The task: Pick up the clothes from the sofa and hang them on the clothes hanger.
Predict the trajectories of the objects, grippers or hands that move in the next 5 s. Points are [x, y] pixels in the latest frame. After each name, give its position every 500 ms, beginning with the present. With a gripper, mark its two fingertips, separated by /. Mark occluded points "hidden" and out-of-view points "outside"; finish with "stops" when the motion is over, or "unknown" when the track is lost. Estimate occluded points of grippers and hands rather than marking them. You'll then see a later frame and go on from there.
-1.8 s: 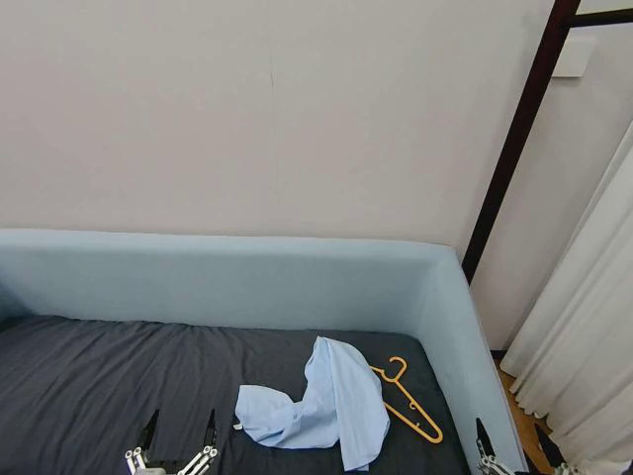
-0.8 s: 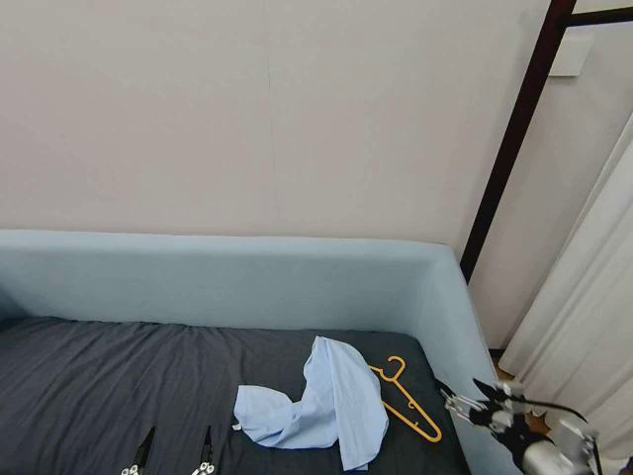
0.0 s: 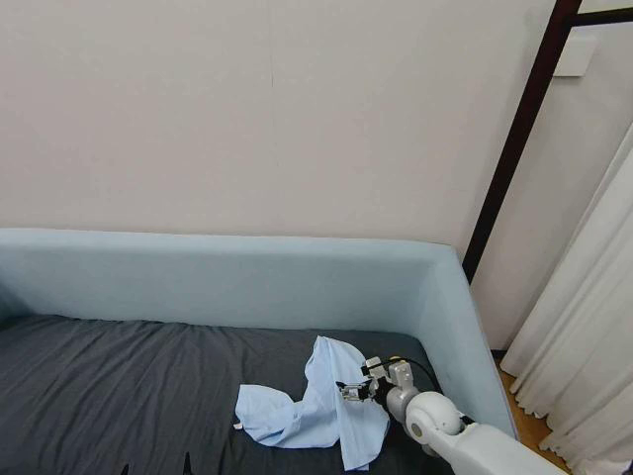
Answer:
light blue shirt: [322, 406] [322, 406] [322, 406] [318, 402] [319, 370] [310, 327] [294, 294] [287, 292] [311, 373] [345, 394] [342, 397]
robot's left gripper: [127, 471]/[183, 458] outside/[172, 470] outside/[174, 467] outside/[175, 461] [122, 472]/[178, 454] [121, 471]/[177, 453] [120, 471]/[175, 451] [124, 469]/[178, 449] outside/[185, 460] outside/[191, 461] outside/[191, 461]
robot's right gripper: [364, 374]/[337, 383] [353, 386]/[333, 394] [347, 387]/[341, 389] [340, 372]/[340, 372] [331, 269]/[331, 269] [320, 171]/[320, 171] [280, 125]/[279, 125] [271, 102]/[270, 102] [386, 324]/[386, 324] [469, 375]/[469, 375] [435, 360]/[418, 364]

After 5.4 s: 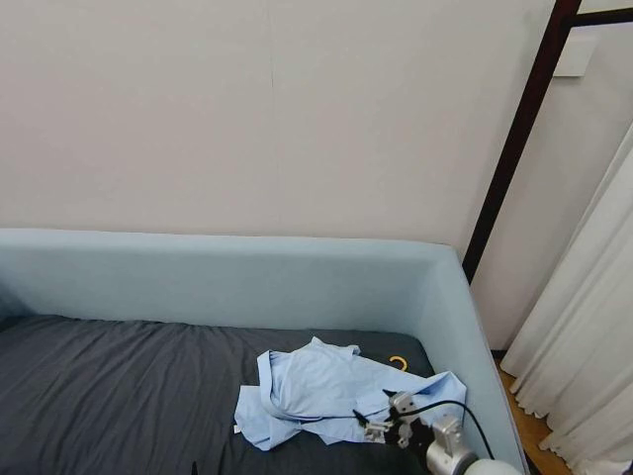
robot's left gripper: outside/[192, 466] outside outside outside outside outside outside outside [129, 447]/[180, 437] [170, 383]/[210, 384] [213, 345]/[240, 366]
robot's right gripper: [385, 391]/[358, 408] [338, 416]/[311, 436] [323, 424]/[297, 446] [316, 414]/[291, 435] [317, 419]/[292, 442] [313, 422]/[294, 438] [313, 420]/[308, 424] [306, 408]/[306, 408] [321, 368]/[321, 368] [343, 358]/[343, 358] [335, 357]/[335, 357]

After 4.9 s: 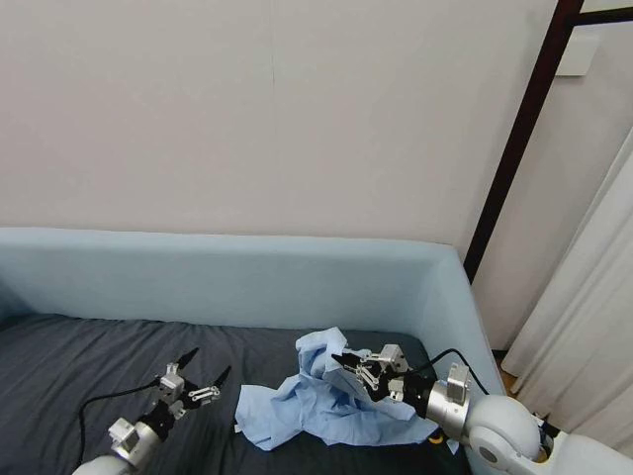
light blue shirt: [334, 399] [334, 401] [334, 401] [335, 401] [337, 402] [338, 404] [339, 397] [339, 376] [345, 321] [313, 262] [273, 235]
robot's left gripper: [200, 350]/[230, 367] [252, 331]/[267, 360] [280, 318]/[293, 344] [293, 324]/[306, 348] [305, 333]/[316, 356] [315, 343]/[319, 351] [314, 345]/[314, 346] [287, 286]/[288, 286] [262, 197]/[262, 198] [212, 125]/[212, 125] [159, 120]/[160, 120]
robot's right gripper: [336, 355]/[336, 356] [340, 366]/[340, 366] [339, 368]/[339, 368] [340, 368]/[340, 368] [345, 364]/[345, 364] [347, 363]/[346, 364] [350, 367]/[350, 367] [374, 320]/[374, 320] [402, 252]/[402, 252] [392, 156]/[392, 156] [367, 147]/[367, 147]

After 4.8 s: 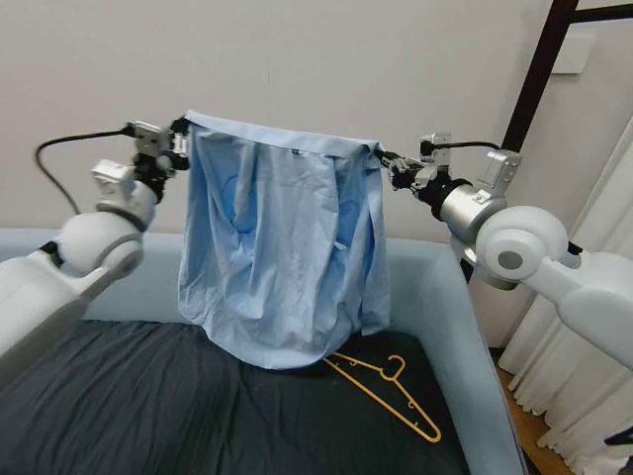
light blue shirt: [285, 241] [255, 226] [263, 318] [267, 380] [266, 395] [272, 403] [276, 408] stops
robot's left gripper: [195, 119]/[195, 119] [132, 73]/[133, 73] [158, 165]/[158, 165] [188, 258]/[188, 258] [200, 289]/[200, 289] [204, 321]/[205, 321] [214, 319]/[214, 319] [218, 321]/[218, 321] [219, 320]/[220, 320] stops
robot's right gripper: [381, 152]/[381, 152] [363, 123]/[363, 123] [343, 196]/[343, 196] [316, 294]/[316, 294] [328, 306]/[328, 306] [323, 341]/[323, 341] [372, 344]/[357, 346] [411, 368]/[386, 378] [411, 385]/[391, 394] [412, 390]/[404, 393] [405, 395]/[404, 396]

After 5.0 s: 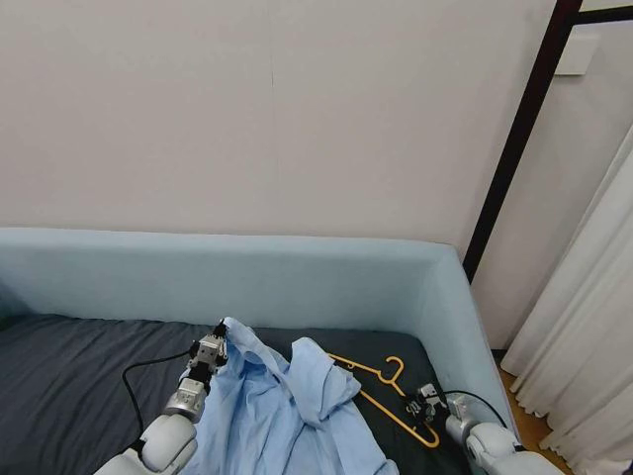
light blue shirt: [279, 410] [279, 409] [280, 408] [281, 408] [283, 406] [283, 404] [282, 402] [281, 401] [279, 397] [277, 394] [272, 394]
orange clothes hanger: [384, 395] [377, 365] [339, 377] [305, 382] [311, 362] [320, 350] [322, 344] [323, 339] [327, 329] [329, 320] [321, 319]
robot's left gripper: [224, 322]/[224, 322] [224, 320]/[224, 320] [229, 317]/[229, 317] [238, 316]/[238, 316] [238, 323]/[239, 323] [266, 328]/[266, 328] [275, 323]/[275, 323] [285, 339]/[286, 339] [287, 356]/[287, 356] [263, 362]/[282, 372] [240, 261]/[273, 293]
robot's right gripper: [405, 395]/[404, 396] [411, 354]/[410, 354] [379, 379]/[378, 381] [345, 392]/[344, 393] [355, 365]/[354, 366] [349, 358]/[348, 359] [342, 363]/[340, 364] [360, 345]/[359, 346] [365, 339]/[364, 340] [367, 328]/[366, 329] [362, 327]/[360, 329]

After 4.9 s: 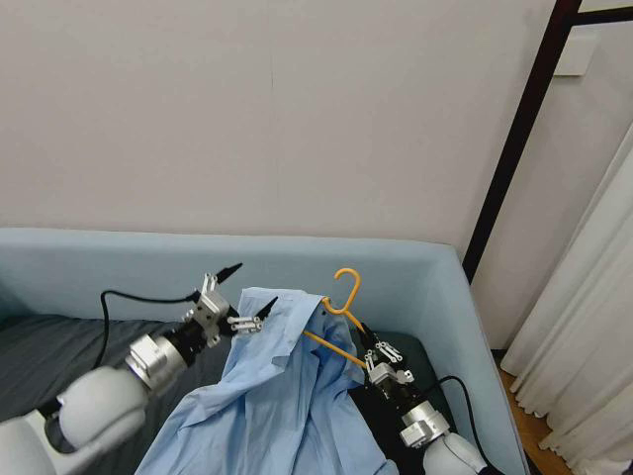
orange clothes hanger: [321, 320] [318, 318] [317, 317] [319, 318] [317, 323] [317, 323] [320, 313] [324, 306] [323, 309] stops
robot's left gripper: [243, 275]/[276, 303] [249, 239]/[259, 281] [276, 263]/[274, 299] [292, 282]/[289, 311] [294, 302]/[293, 313] [290, 314]/[289, 317] stops
robot's right gripper: [364, 328]/[363, 329] [354, 329]/[353, 330] [360, 325]/[358, 326] [362, 327]/[360, 329] [360, 329]/[358, 331] [357, 331]/[356, 332] [372, 329]/[355, 341] [378, 374]/[350, 398] [368, 371]/[341, 392] [356, 363]/[340, 376] [351, 368]/[348, 370]

